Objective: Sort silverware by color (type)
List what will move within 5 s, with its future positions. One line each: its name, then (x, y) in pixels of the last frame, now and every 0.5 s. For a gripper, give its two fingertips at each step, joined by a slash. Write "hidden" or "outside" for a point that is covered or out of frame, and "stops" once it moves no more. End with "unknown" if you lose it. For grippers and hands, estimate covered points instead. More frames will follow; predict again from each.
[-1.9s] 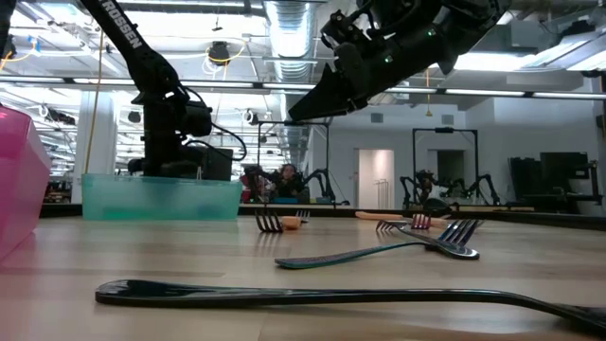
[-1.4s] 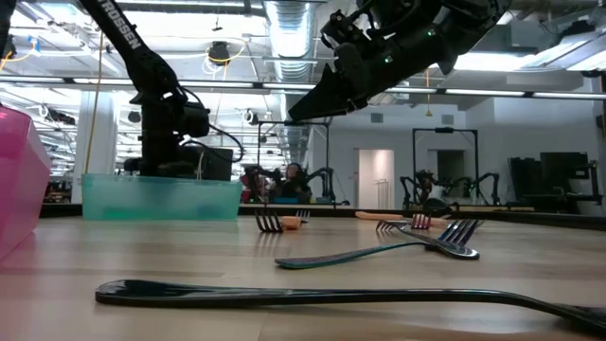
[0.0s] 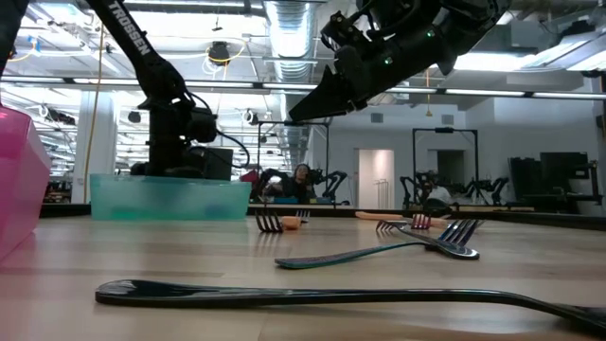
iridescent rainbow fork: (379, 248) (379, 248) (379, 248) (379, 248) (379, 248) (379, 248) (379, 248) (379, 248) (378, 248) (377, 247) (276, 245)
silver metal fork: (429, 241) (429, 241) (429, 241) (429, 241) (429, 241) (429, 241) (429, 241) (429, 241) (421, 238) (410, 235) (373, 232)
robot's left gripper: (160, 217)/(163, 219) (162, 206)/(166, 207) (155, 181)/(159, 182) (202, 109)/(205, 104) (229, 50)/(229, 41) (235, 2)/outside (244, 20)/(241, 11) (253, 40)/(251, 31) stops
robot's right gripper: (293, 112)/(296, 115) (293, 113)/(296, 115) (293, 112)/(296, 115) (294, 115)/(299, 120) (341, 130)/(341, 133) (391, 149)/(382, 150) (415, 163)/(395, 159) (408, 172)/(384, 164) (408, 230)/(389, 223) (389, 228)/(371, 220) (377, 224)/(374, 223)

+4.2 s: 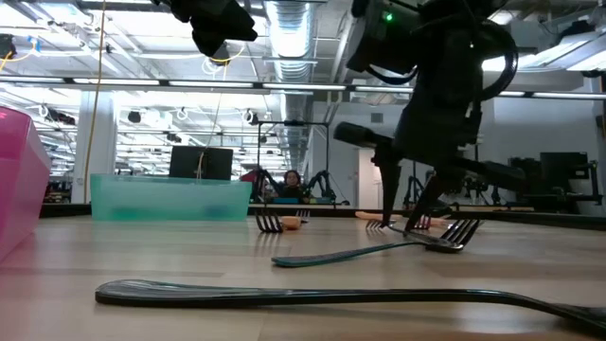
iridescent rainbow fork: (377, 247) (377, 247) (208, 243) stops
silver metal fork: (416, 237) (406, 234) (351, 230) (330, 228) (330, 228) (330, 228) (330, 228) (330, 229) (342, 229) stops
robot's right gripper: (404, 231)/(385, 223) (386, 228)/(374, 222) (374, 224)/(374, 223) (353, 174)/(353, 174) (364, 196)/(351, 192) (363, 208)/(345, 201) (362, 213)/(345, 206) (355, 232)/(339, 224) (349, 208)/(336, 205) (371, 216)/(354, 214) (376, 235)/(361, 231)

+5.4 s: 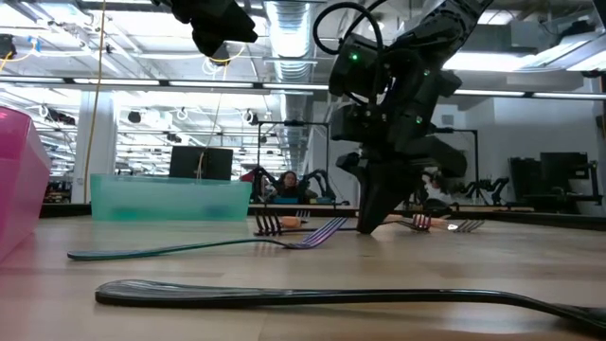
silver metal fork: (342, 228) (330, 190) (317, 152) (305, 114) (292, 79) (280, 49) (274, 39) (273, 35) (273, 35) (274, 37) (274, 41)
robot's left gripper: (256, 39)/(253, 30) (256, 38)/(254, 29) (264, 26)/(261, 18) outside outside (253, 9)/(253, 1) (253, 8)/outside (253, 6)/outside outside (265, 2)/outside (266, 3)/(266, 2)
robot's right gripper: (368, 233)/(367, 233) (352, 197)/(351, 197) (323, 147)/(322, 147) (285, 93)/(285, 93) (277, 55)/(278, 55) (269, 27)/(269, 28) (266, 22)/(266, 23) (264, 17)/(265, 18) (264, 17)/(264, 18) (264, 21)/(264, 22) (264, 26)/(265, 28)

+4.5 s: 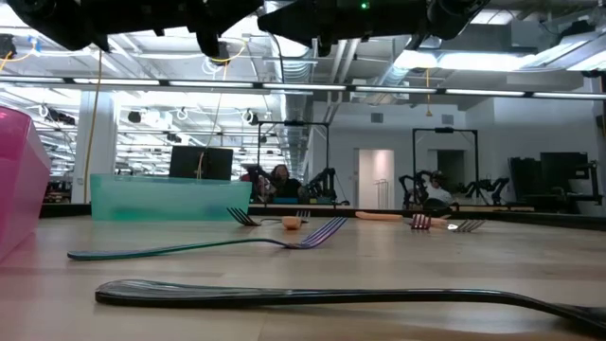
silver metal fork: (274, 37) (274, 41) (273, 45) (268, 50) (263, 56) (288, 53) (360, 40) (433, 26) (546, 37) hidden hidden
robot's left gripper: (265, 2)/outside (266, 3)/(266, 2) (265, 8)/(265, 8) (264, 20)/(264, 20) (263, 42)/(263, 42) (268, 39)/(268, 39) (329, 22)/(329, 22) outside outside outside outside
robot's right gripper: (264, 21)/(264, 22) (264, 26)/(265, 28) (264, 29)/(268, 37) (263, 32)/(270, 44) (281, 88)/(289, 91) (335, 68)/(343, 68) (355, 71)/(364, 74) (390, 59)/(401, 61) (402, 59)/(413, 61) (405, 65)/(415, 67) (405, 65)/(415, 67)

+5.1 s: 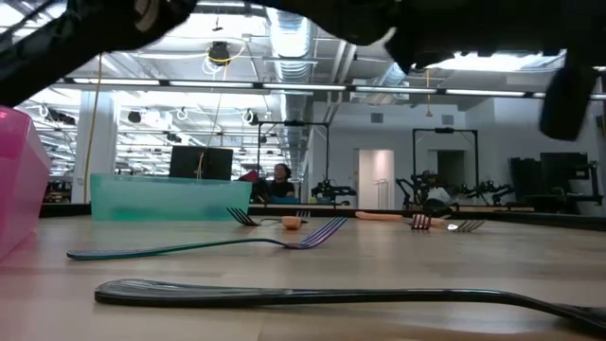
robot's left gripper: outside outside outside outside outside outside outside outside outside outside (601, 142)/outside

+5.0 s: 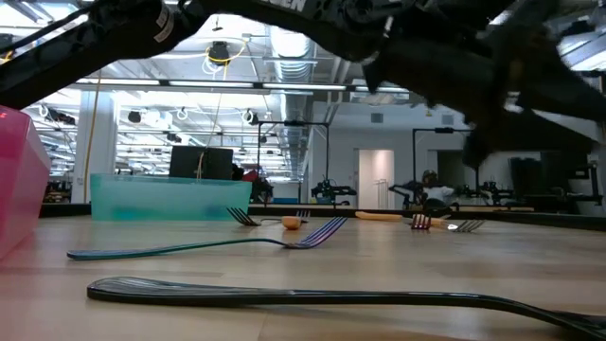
robot's left gripper: (601, 142)/outside outside outside outside (212, 14)/(211, 1) (220, 74)/(221, 64) (240, 112)/(246, 106) (281, 156)/(291, 151) (288, 144)/(298, 138) stops
robot's right gripper: (405, 69)/(414, 72) (414, 78)/(423, 79) (411, 82)/(419, 85) (394, 107)/(401, 108) (377, 106)/(384, 110) (362, 102)/(367, 107) (368, 117)/(375, 120) (369, 135)/(378, 138) (371, 182)/(385, 183) (382, 198)/(397, 195) (395, 207)/(409, 203)

